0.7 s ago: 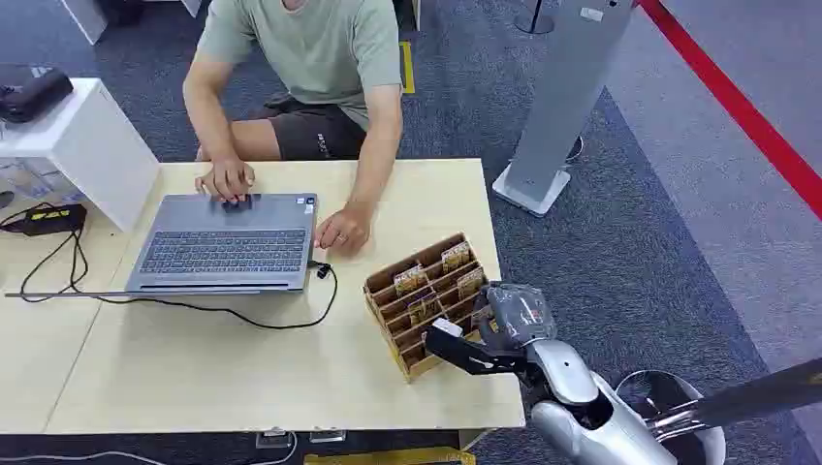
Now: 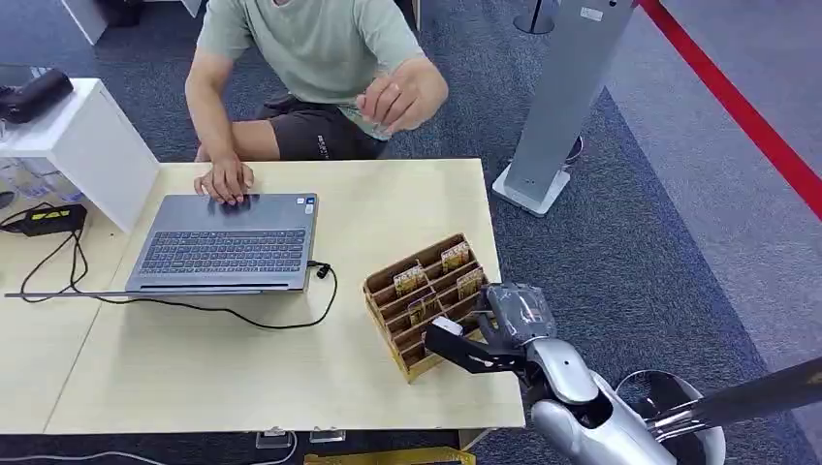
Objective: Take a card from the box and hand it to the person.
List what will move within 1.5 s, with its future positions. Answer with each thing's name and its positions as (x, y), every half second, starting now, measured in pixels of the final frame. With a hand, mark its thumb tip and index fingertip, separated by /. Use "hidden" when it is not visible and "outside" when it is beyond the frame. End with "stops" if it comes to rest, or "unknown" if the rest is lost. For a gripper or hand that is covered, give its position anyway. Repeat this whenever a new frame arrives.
yellow printed card: (470, 285) (470, 284) (461, 272) (443, 217)
human hand on the right: (360, 101)/(367, 116) (447, 112)/(459, 122) (434, 153)/(455, 163) (430, 220)/(451, 225)
five-fingered robot hand: (482, 317)/(479, 302) (482, 316)/(479, 299) (462, 276)/(459, 265) (444, 222)/(443, 209)

